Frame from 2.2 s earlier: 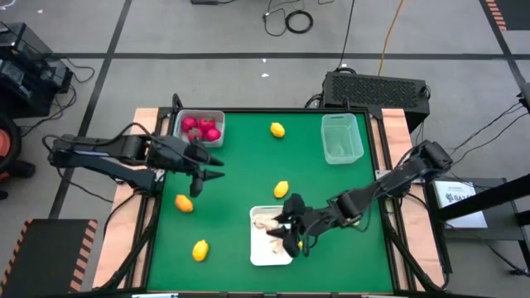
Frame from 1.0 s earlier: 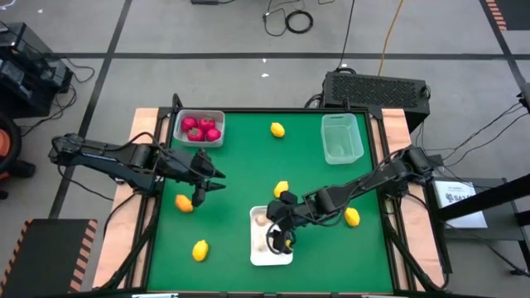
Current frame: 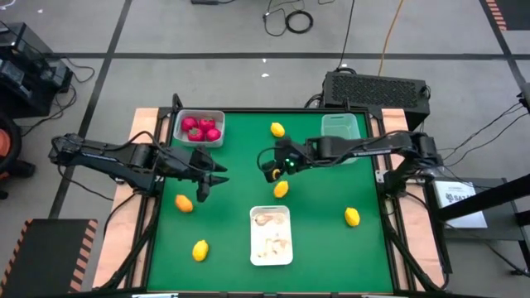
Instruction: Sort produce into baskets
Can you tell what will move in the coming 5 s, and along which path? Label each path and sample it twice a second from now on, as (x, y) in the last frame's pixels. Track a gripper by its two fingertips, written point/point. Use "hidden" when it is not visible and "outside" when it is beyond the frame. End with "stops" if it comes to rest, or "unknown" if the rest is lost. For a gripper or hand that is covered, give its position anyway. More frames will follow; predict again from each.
yellow lemon: (282, 190) (282, 190) (282, 190) (282, 190) (282, 190) (282, 191) (283, 190) (300, 164) (326, 132) (337, 122) (343, 128)
robot's left gripper: (227, 171)/(228, 179) (227, 168)/(229, 176) (227, 171)/(228, 180) (226, 175)/(227, 183) (226, 176)/(226, 184) (225, 177)/(225, 186) (225, 177)/(225, 186) (225, 177)/(226, 186) (227, 167)/(229, 176) (233, 140)/(237, 146) (236, 140)/(240, 144)
robot's right gripper: (266, 171)/(278, 167) (270, 168)/(283, 166) (271, 175)/(284, 174) (274, 181)/(288, 180) (276, 189)/(289, 189) (276, 191)/(289, 191) (278, 188)/(286, 187) (291, 161)/(300, 159) (319, 132)/(327, 129) (328, 123)/(336, 116) (335, 122)/(344, 113)

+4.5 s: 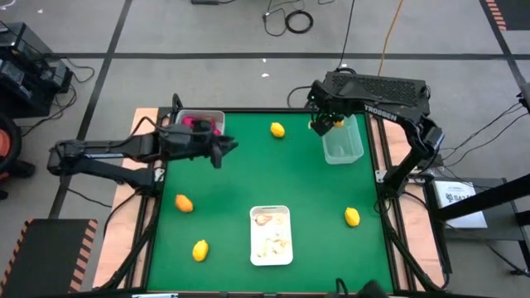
yellow lemon: (338, 121) (344, 129) (345, 133) stops
yellow lemon: (277, 130) (277, 130) (277, 130) (277, 130) (277, 130) (277, 130) (277, 130) (275, 131) (280, 128) (301, 122) (330, 123)
robot's left gripper: (234, 139)/(238, 144) (235, 141)/(240, 145) (232, 164)/(234, 170) (231, 170)/(233, 178) (231, 168)/(233, 175) (230, 169)/(233, 175) (231, 169)/(234, 175) (230, 169)/(234, 175) (230, 169)/(234, 175) (230, 165)/(234, 172) (243, 162)/(245, 169)
robot's right gripper: (328, 123)/(336, 116) (336, 122)/(345, 114) (331, 128)/(344, 120) (291, 128)/(302, 120) (279, 130)/(289, 122) (272, 134)/(282, 126) (272, 136)/(281, 128) (273, 140)/(281, 133) (278, 138)/(283, 133) (302, 125)/(307, 119) (334, 135)/(341, 130)

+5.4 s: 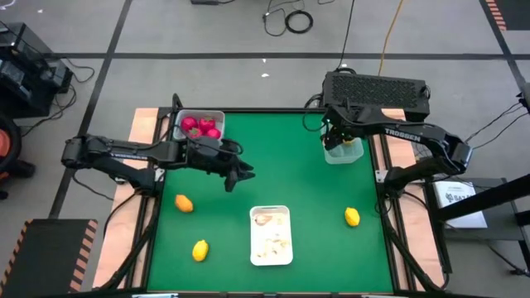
yellow lemon: (200, 250) (200, 250) (200, 250) (200, 250) (200, 250) (200, 250) (200, 250) (200, 250) (200, 252) (198, 254) (190, 248)
robot's left gripper: (253, 169)/(254, 175) (254, 171)/(255, 177) (239, 174)/(241, 180) (212, 169)/(216, 174) (199, 175)/(202, 182) (192, 166)/(195, 174) (184, 158)/(187, 166) (184, 158)/(188, 165) stops
robot's right gripper: (337, 136)/(344, 133) (338, 135)/(349, 130) (307, 134)/(319, 128) (265, 168)/(267, 151) (230, 215)/(228, 195) (200, 234)/(196, 215) (197, 244)/(190, 228) (205, 255)/(195, 241) (208, 257)/(198, 243) (207, 259)/(197, 245) (200, 254)/(195, 238)

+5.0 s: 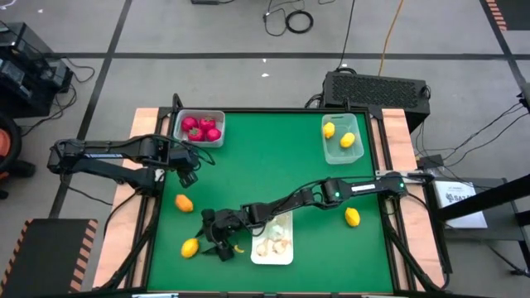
yellow lemon: (190, 248) (190, 248) (190, 248) (190, 248) (190, 248) (191, 248) (192, 247) (196, 245) (200, 243) hidden hidden
robot's left gripper: (187, 159)/(191, 167) (187, 159)/(191, 167) (180, 178)/(183, 185) (170, 213)/(172, 221) (170, 244)/(169, 253) (177, 252)/(178, 260) (179, 259)/(179, 259) (186, 254)/(186, 254) (190, 250)/(190, 250) (180, 240)/(180, 248) (181, 211)/(182, 220)
robot's right gripper: (200, 254)/(195, 238) (198, 252)/(194, 239) (198, 251)/(194, 239) (197, 248)/(193, 237) (197, 249)/(193, 234) (198, 250)/(193, 234) (198, 251)/(193, 235) (198, 252)/(193, 235) (200, 251)/(195, 235) (197, 246)/(194, 234) (196, 218)/(194, 206)

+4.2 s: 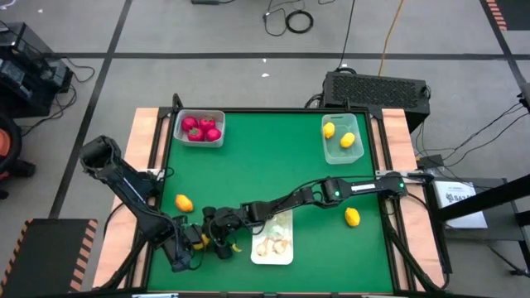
yellow lemon: (201, 242) hidden hidden hidden hidden hidden (336, 141) (336, 152) (335, 154) hidden (335, 154)
robot's left gripper: (190, 249)/(190, 251) (177, 227)/(177, 236) (186, 202)/(187, 211) (192, 191)/(193, 200) (193, 190)/(195, 199) (204, 168)/(208, 175) (217, 148)/(223, 154) (218, 150)/(222, 157) (218, 149)/(222, 158) (220, 150)/(224, 159) (224, 154)/(226, 162)
robot's right gripper: (199, 250)/(195, 236) (195, 238)/(192, 227) (214, 201)/(213, 189) (261, 156)/(264, 146) (301, 128)/(306, 119) (327, 136)/(334, 129) (333, 147)/(341, 139) (331, 147)/(341, 137) (321, 155)/(335, 148) (328, 198)/(343, 189) (340, 221)/(355, 212)

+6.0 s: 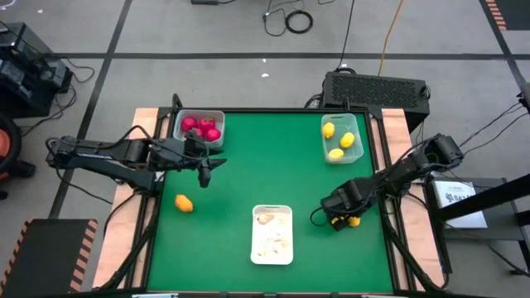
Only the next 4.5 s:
yellow lemon: (353, 219) (345, 207) (340, 177) (342, 135) (343, 122) (340, 131) (339, 137) hidden hidden hidden
robot's left gripper: (224, 151)/(227, 159) (224, 151)/(227, 159) (224, 151)/(227, 159) (224, 151)/(227, 159) (215, 157)/(219, 164) (211, 161)/(216, 167) (198, 182)/(201, 188) (188, 203)/(187, 212) (189, 206)/(184, 215) (193, 201)/(185, 219)
robot's right gripper: (346, 224)/(358, 215) (346, 222)/(354, 216) (331, 178)/(339, 171) (333, 134)/(341, 128) (337, 128)/(346, 121) (335, 131)/(345, 124) (327, 139)/(337, 132) (305, 150)/(315, 142) (302, 164)/(311, 154) (301, 162)/(310, 152)

